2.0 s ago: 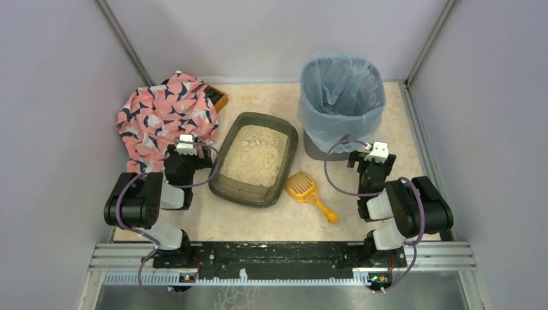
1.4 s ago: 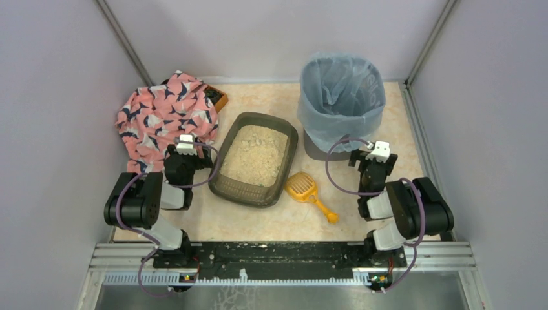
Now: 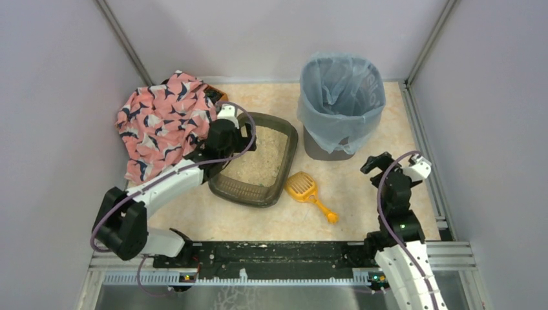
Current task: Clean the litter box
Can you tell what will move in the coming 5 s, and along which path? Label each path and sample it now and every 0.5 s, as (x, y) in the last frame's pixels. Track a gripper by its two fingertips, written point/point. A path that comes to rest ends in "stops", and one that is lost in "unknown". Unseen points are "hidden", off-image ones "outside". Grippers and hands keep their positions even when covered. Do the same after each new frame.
yellow litter scoop: (308, 194) (308, 194) (308, 194) (308, 194) (308, 194) (308, 194) (308, 194) (309, 193) (311, 192) (310, 184) (296, 179)
robot's left gripper: (232, 137)/(255, 136) (226, 149)/(248, 147) (229, 155)/(252, 151) (240, 135)/(263, 133) (246, 147)/(269, 146) (261, 152)/(282, 155) (258, 154)/(279, 156) (256, 153)/(277, 156) (256, 153)/(277, 156) (256, 153)/(278, 156) (252, 147)/(273, 152)
robot's right gripper: (371, 157)/(392, 173) (364, 160)/(385, 174) (359, 161)/(381, 173) (355, 159)/(377, 169) (347, 159)/(367, 163) (310, 189)/(332, 183) (309, 199)/(333, 190) (309, 208)/(331, 201) (317, 208)/(320, 207) (320, 203)/(324, 202) (302, 201)/(305, 199)

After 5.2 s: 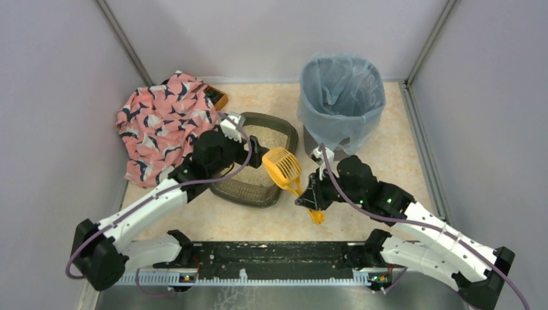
yellow litter scoop: (289, 178) (288, 162) (291, 141) (287, 144) (281, 156) (274, 165) (274, 162) (271, 153) (263, 142) (258, 139) (259, 140)
robot's left gripper: (248, 141)/(268, 149) (252, 141)/(266, 159) (251, 134)/(262, 157) (259, 125)/(260, 150) (262, 126)/(257, 152) (267, 141)/(265, 149) (269, 143)/(269, 143) (263, 144)/(263, 144) (250, 130)/(250, 130) (244, 132)/(244, 132) (245, 137)/(245, 137)
robot's right gripper: (297, 200)/(299, 198) (287, 202)/(287, 200) (293, 168)/(292, 167) (295, 171)/(293, 170) (288, 187)/(286, 187) (281, 188)/(280, 189) (281, 188)/(276, 188) (283, 156)/(294, 147) (302, 151)/(319, 141) (298, 146)/(312, 136) (289, 142)/(299, 131)

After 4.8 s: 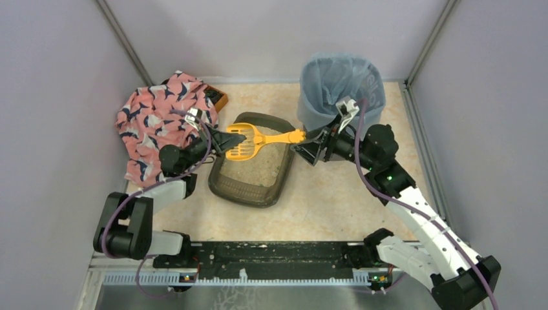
robot's right gripper: (292, 144)/(304, 133) (288, 143)/(297, 132) (280, 140)/(289, 130) (280, 137)/(287, 129) (278, 135)/(284, 128) (277, 130)/(284, 123) (275, 128)/(281, 122) (275, 129)/(281, 123) (279, 130)/(283, 125) (279, 131)/(281, 129) (279, 132)/(281, 131)

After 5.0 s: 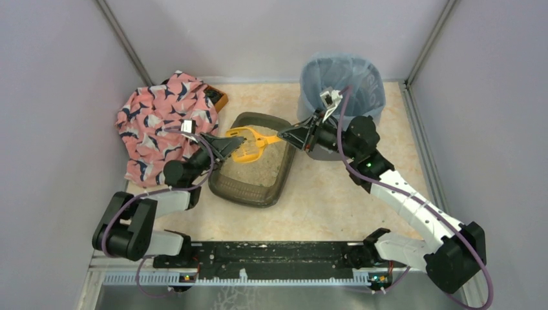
yellow litter scoop: (258, 142) (260, 139) (268, 135) (264, 131) (260, 141) (260, 144) (262, 145) (263, 145) stops
robot's left gripper: (245, 137)/(243, 137) (237, 138)/(240, 141) (219, 143)/(232, 142) (232, 146)/(240, 146) (241, 143)/(244, 144) (248, 143)/(248, 143) (250, 144)/(250, 144) (252, 145)/(252, 145) (257, 144)/(257, 144) stops
robot's right gripper: (279, 132)/(280, 130) (280, 127)/(282, 126) (280, 125)/(283, 124) (279, 120)/(282, 118) (279, 129)/(281, 128) (277, 130)/(279, 129) (276, 130)/(282, 126) (282, 130)/(286, 127) stops

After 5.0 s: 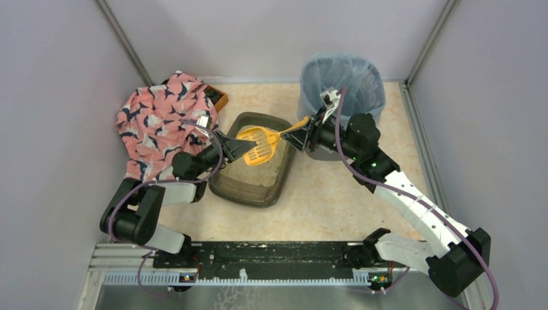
yellow litter scoop: (265, 141) (265, 142) (273, 136) (261, 135) (264, 134) (260, 132) (256, 139) (257, 147) (260, 150) (255, 151) (254, 149)
trash bin with blue liner: (342, 105) (342, 105) (342, 105) (342, 105) (342, 105) (342, 105) (343, 105) (347, 105) (353, 105) stops
robot's left gripper: (256, 142)/(256, 142) (256, 143)/(256, 143) (234, 139)/(238, 140) (212, 149)/(226, 145) (207, 149)/(221, 143) (208, 152)/(222, 146) (209, 155)/(223, 148) (211, 157)/(224, 150) stops
robot's right gripper: (281, 133)/(288, 128) (283, 132)/(285, 130) (286, 127)/(289, 126) (268, 125)/(270, 124) (266, 125)/(269, 124) (260, 124)/(263, 123) (258, 132)/(261, 132) (263, 138)/(265, 139) (269, 139)/(272, 139) (265, 138)/(267, 138) (265, 137)/(267, 137)

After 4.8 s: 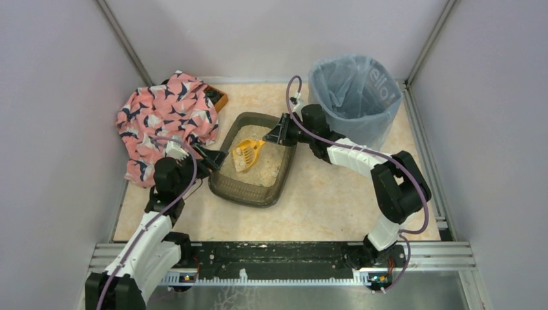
yellow litter scoop: (254, 150) (254, 148) (253, 146) (253, 141) (258, 136) (268, 131) (266, 130) (263, 135) (259, 143) (253, 150) (254, 157)
robot's right gripper: (264, 138)/(266, 139) (263, 136)/(265, 136) (263, 135)/(266, 135) (265, 131)/(267, 131) (271, 127)/(274, 127) (286, 119)/(288, 120) (285, 121)/(287, 121) (271, 124)/(274, 123) (264, 134)/(267, 134) (255, 142)/(258, 142) (257, 148)/(259, 149)

